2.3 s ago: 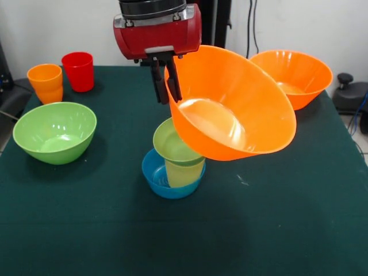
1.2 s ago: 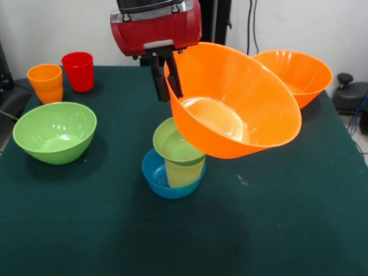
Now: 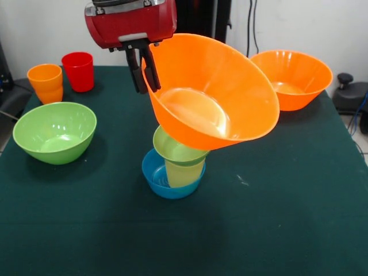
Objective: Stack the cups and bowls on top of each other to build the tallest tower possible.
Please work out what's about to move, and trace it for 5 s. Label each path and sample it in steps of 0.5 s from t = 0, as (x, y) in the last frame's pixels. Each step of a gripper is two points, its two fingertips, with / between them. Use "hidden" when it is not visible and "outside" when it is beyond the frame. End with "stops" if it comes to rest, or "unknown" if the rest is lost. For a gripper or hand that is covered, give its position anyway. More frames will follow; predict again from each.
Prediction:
large orange bowl: (209, 93) (208, 90) (198, 89) (191, 89) (191, 88) (205, 89) (228, 90) (233, 90) (238, 90) (242, 92) (241, 98)
gripper: (152, 91)/(152, 91) (151, 89)/(151, 89) (146, 90)/(146, 90) (141, 89)/(141, 89) (142, 89)/(142, 89) (156, 92)/(156, 92) (180, 94)/(180, 94) (185, 94)/(185, 94) (191, 95)/(191, 95) (195, 96)/(195, 96) (192, 101)/(192, 101)

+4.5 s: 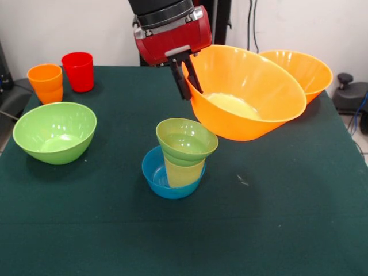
large orange bowl: (242, 92) (241, 98) (231, 102) (217, 104) (209, 101) (208, 94) (206, 93) (199, 93) (193, 94) (193, 96) (197, 99)
gripper: (195, 96)/(195, 96) (192, 101)/(192, 101) (181, 107)/(181, 107) (165, 110)/(165, 110) (160, 106)/(160, 106) (160, 99)/(160, 99) (159, 99)/(159, 99) (148, 98)/(148, 98) (145, 99)/(145, 99) (144, 103)/(144, 103) (152, 105)/(152, 105)

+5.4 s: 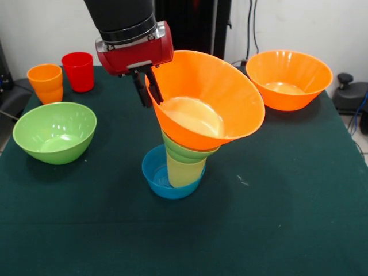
large orange bowl: (204, 100) (205, 100) (207, 103) (209, 106) (215, 108) (222, 110) (225, 111) (225, 111) (223, 112) (222, 113) (218, 111)
gripper: (157, 104)/(157, 104) (158, 105)/(158, 105) (161, 107)/(161, 107) (163, 110)/(163, 110) (167, 113)/(167, 113) (173, 115)/(173, 115) (173, 115)/(173, 115) (173, 115)/(173, 115) (172, 116)/(172, 116) (170, 117)/(170, 117) (167, 114)/(167, 114)

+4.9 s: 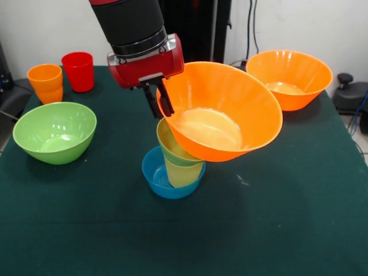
large orange bowl: (219, 111) (215, 108) (214, 108) (213, 109) (210, 109) (205, 108) (203, 106) (211, 112) stops
small green bowl: (187, 141) (185, 138) (184, 138) (183, 138) (180, 139) stops
pale yellow cup: (183, 164) (182, 163) (181, 163) (180, 163) (177, 163) stops
gripper: (168, 116)/(168, 116) (167, 112)/(167, 112) (165, 112)/(165, 112) (164, 112)/(164, 112) (162, 109)/(162, 109) (155, 107)/(155, 107) (153, 104)/(152, 104) (163, 101)/(138, 106) stops

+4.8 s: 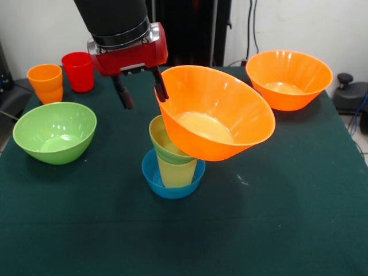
large orange bowl: (213, 113) (209, 113) (206, 114) (208, 114) (211, 108) (213, 98) (209, 100) (194, 106) (183, 111) (182, 112) (192, 116)
small green bowl: (180, 139) (176, 139) (173, 140) (173, 140) (172, 140) (172, 140) (172, 140) (172, 140) (170, 140) stops
pale yellow cup: (177, 163) (174, 164) (172, 164) (171, 164) stops
gripper: (162, 101)/(137, 107) (160, 102)/(140, 107) (150, 104)/(150, 104) (154, 103)/(154, 103) (159, 86)/(159, 86) (159, 76)/(159, 76) (157, 77)/(157, 77) (143, 85)/(143, 85) (126, 95)/(126, 95) (125, 97)/(125, 97) (136, 100)/(136, 100)

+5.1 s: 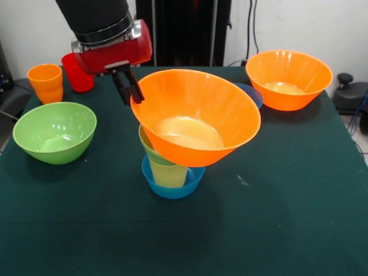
large orange bowl: (195, 117) (209, 117) (212, 107) (224, 87) (224, 77) (206, 83) (185, 92) (172, 99) (165, 106) (164, 108) (164, 109)
gripper: (138, 103)/(138, 103) (152, 104)/(152, 104) (157, 90)/(157, 90) (170, 64)/(170, 64) (168, 54)/(168, 54) (151, 58)/(151, 58) (129, 66)/(129, 66) (122, 72)/(122, 72) (110, 85)/(110, 85) (107, 96)/(107, 96) (108, 95)/(108, 95)

